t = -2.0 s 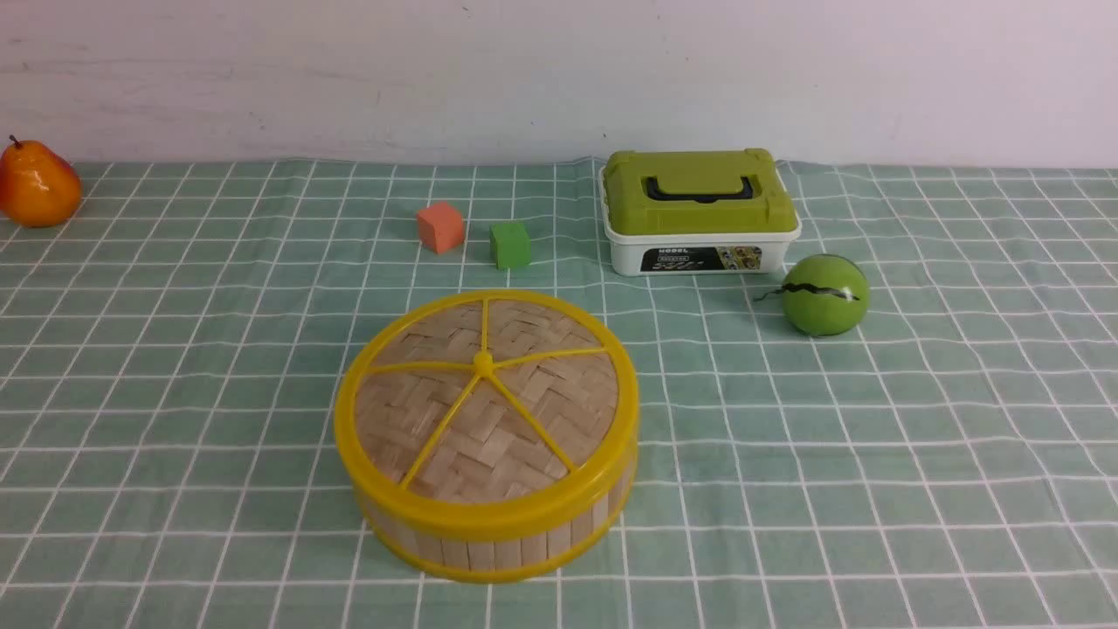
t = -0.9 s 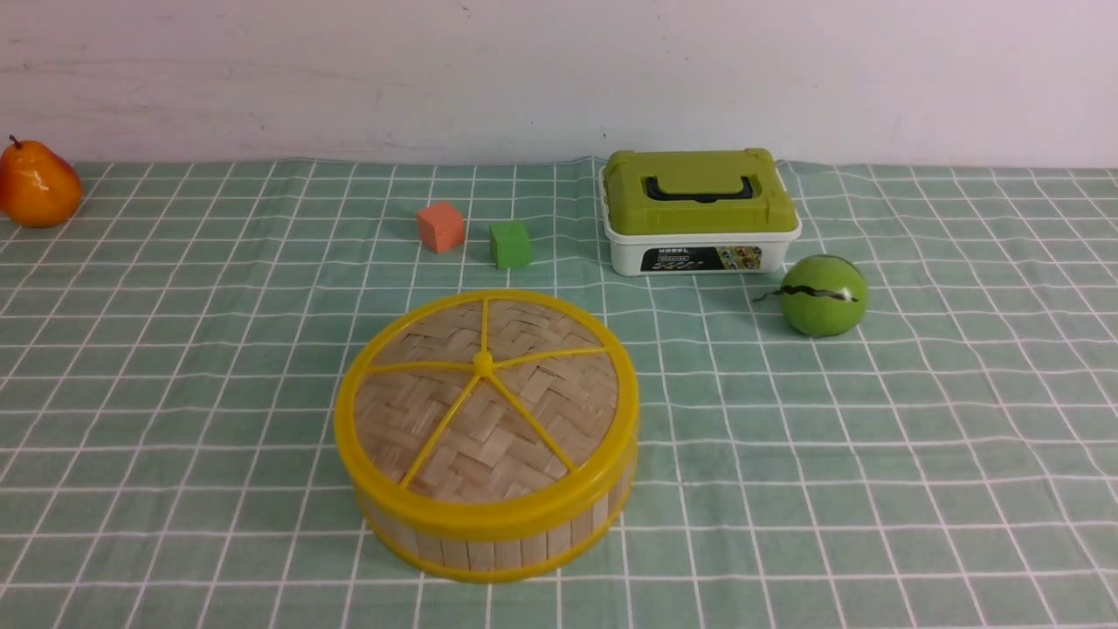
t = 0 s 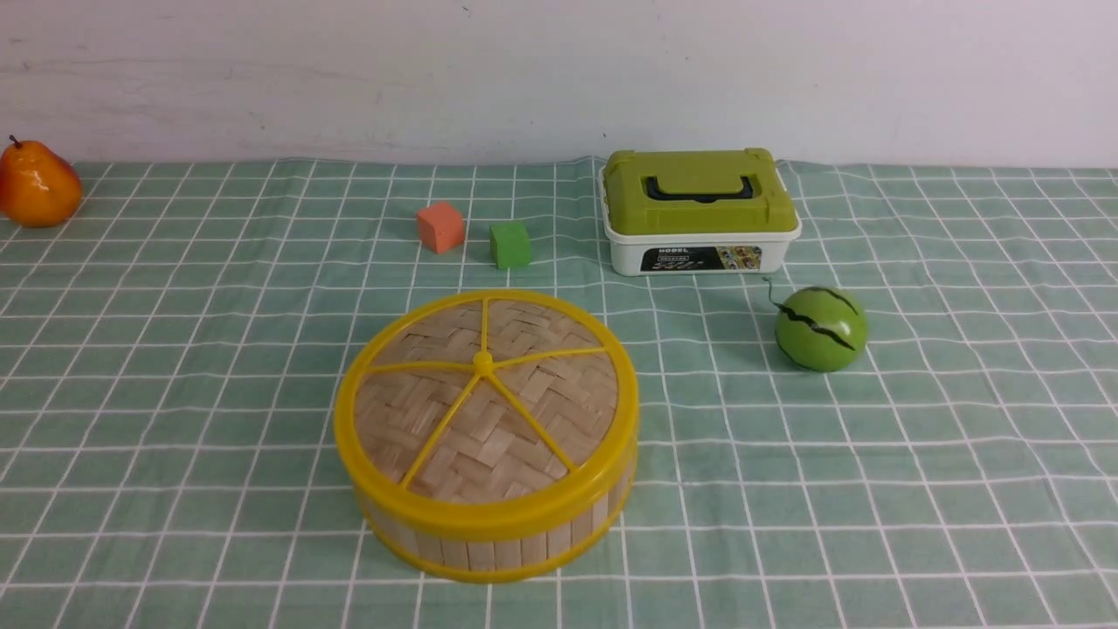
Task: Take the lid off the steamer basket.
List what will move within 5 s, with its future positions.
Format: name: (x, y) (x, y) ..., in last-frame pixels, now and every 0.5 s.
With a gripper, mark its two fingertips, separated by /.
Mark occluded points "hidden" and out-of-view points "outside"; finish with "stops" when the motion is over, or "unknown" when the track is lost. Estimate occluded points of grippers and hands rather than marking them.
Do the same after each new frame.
yellow-rimmed woven steamer lid: (487, 407) (487, 407) (487, 407) (487, 407) (487, 407) (487, 407) (487, 407) (487, 407) (487, 407) (487, 407) (501, 376)
robot's right gripper: outside outside outside outside outside (1056, 359)/(1058, 358) (739, 319)/(741, 317) (570, 322)/(589, 310) (442, 339)/(496, 304) (451, 362)/(472, 347) (465, 319)/(476, 312)

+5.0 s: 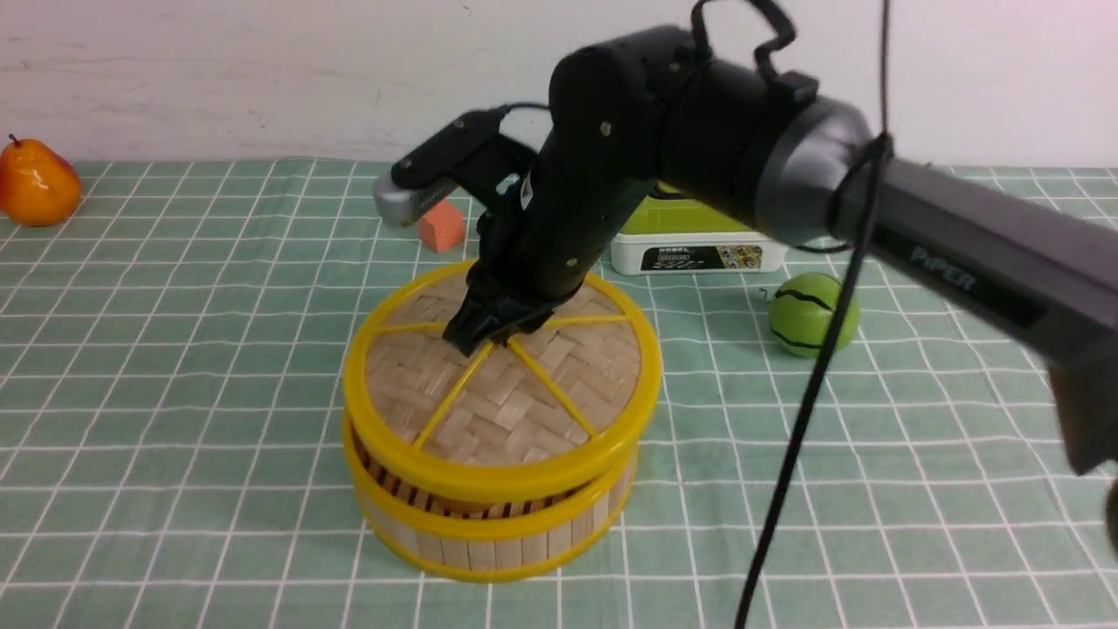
yellow-rimmed woven steamer lid: (501, 376) (821, 257) (832, 341) (842, 425) (851, 493) stops
robot's right gripper: (465, 319)/(476, 312) (782, 176)/(795, 171) (869, 398)/(882, 396) (839, 426)/(853, 424) (871, 324)/(931, 314) outside outside outside outside outside outside

